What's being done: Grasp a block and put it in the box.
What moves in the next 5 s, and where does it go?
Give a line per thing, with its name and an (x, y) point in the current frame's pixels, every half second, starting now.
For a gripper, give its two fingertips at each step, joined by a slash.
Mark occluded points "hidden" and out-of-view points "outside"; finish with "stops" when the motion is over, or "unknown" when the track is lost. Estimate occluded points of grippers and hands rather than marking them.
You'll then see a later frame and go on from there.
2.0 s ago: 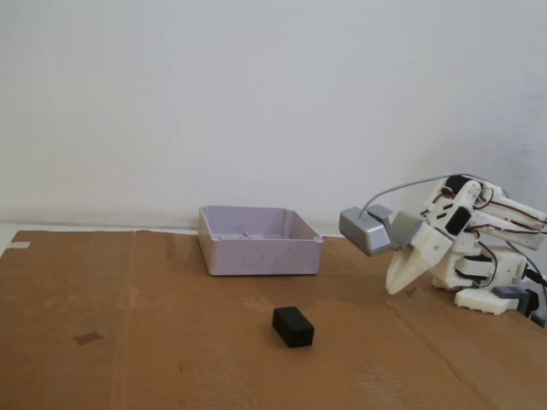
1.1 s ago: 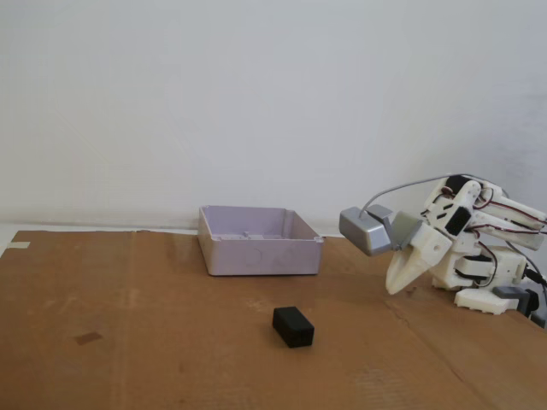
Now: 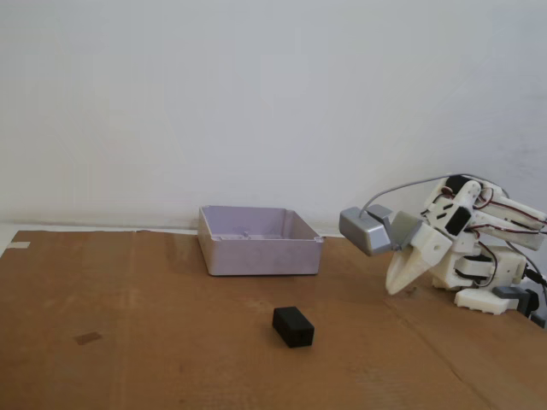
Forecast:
gripper: (386, 290)/(386, 290) (386, 290)/(386, 290) (385, 289)/(385, 289) (382, 292)/(382, 292) (371, 269)/(371, 269) (363, 258)/(363, 258) (344, 258)/(344, 258) (320, 256)/(320, 256) (302, 248)/(302, 248) (304, 266)/(304, 266) (304, 266)/(304, 266)

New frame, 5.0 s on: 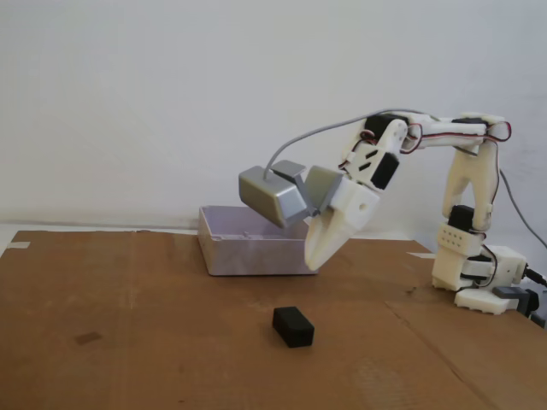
gripper: (304, 266)/(304, 266) (294, 290)/(294, 290) (292, 295)/(292, 295) (299, 295)/(299, 295) (298, 286)/(298, 286) (301, 295)/(301, 295) (301, 300)/(276, 292) (303, 298)/(252, 282) (305, 303)/(253, 284) (308, 314)/(240, 290) (309, 324)/(238, 302)

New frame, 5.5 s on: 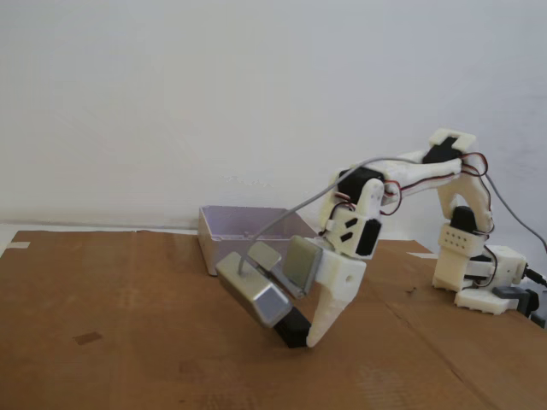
black block: (293, 327) (293, 327) (292, 327) (291, 327) (291, 327) (291, 327) (291, 327) (291, 327) (290, 327) (283, 324) (268, 307)
gripper: (305, 337)/(235, 317) (307, 345)/(236, 328) (300, 342)/(230, 325) (297, 340)/(227, 321) (296, 343)/(229, 326) (293, 348)/(252, 338) (293, 348)/(252, 338) (293, 348)/(252, 338) (293, 348)/(252, 338) (283, 344)/(241, 330) (268, 326)/(227, 307)

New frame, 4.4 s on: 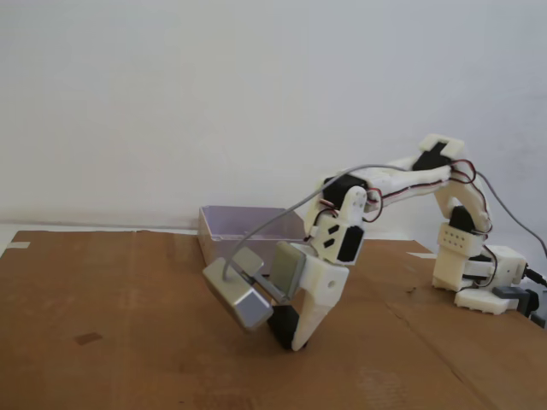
black block: (286, 327) (270, 311) (260, 289) (253, 260) (252, 221) (244, 194) (238, 180) (251, 197) (263, 216) (260, 221) (252, 223)
gripper: (288, 347)/(246, 335) (271, 330)/(230, 312) (257, 315)/(217, 295) (245, 269)/(208, 241) (246, 236)/(212, 204) (235, 199)/(206, 165) (224, 179)/(202, 149) (237, 205)/(216, 181) (252, 222)/(230, 202) (254, 225)/(232, 205) (238, 227)/(218, 205)

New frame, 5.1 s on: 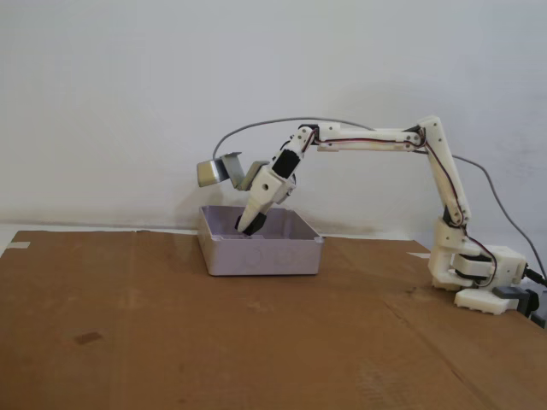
black block: (250, 223) (255, 229) (257, 231) (259, 233) (260, 233) (260, 233) (260, 233) (260, 233) (259, 244) stops
gripper: (238, 227)/(218, 205) (244, 237)/(222, 216) (247, 243)/(225, 222) (248, 240)/(227, 220) (248, 240)/(227, 220) (248, 240)/(227, 220) (248, 240)/(227, 220) (248, 240)/(226, 219) (249, 239)/(219, 210) stops

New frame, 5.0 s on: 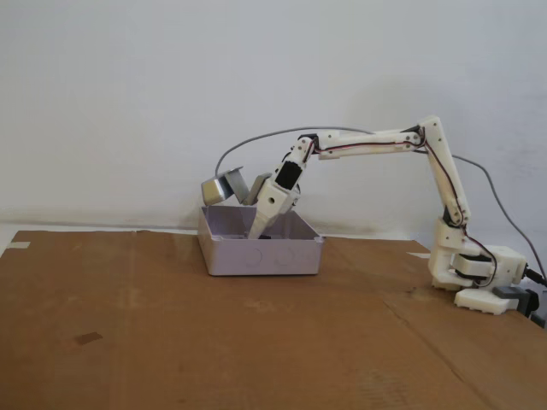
gripper: (248, 240)/(216, 210) (242, 231)/(211, 199) (227, 206)/(200, 169) (214, 169)/(192, 125) (207, 160)/(188, 117) (208, 165)/(208, 164) (208, 166)/(208, 166) (207, 169)/(207, 169) (227, 188)/(227, 188) (261, 188)/(261, 188) (295, 199)/(295, 199)

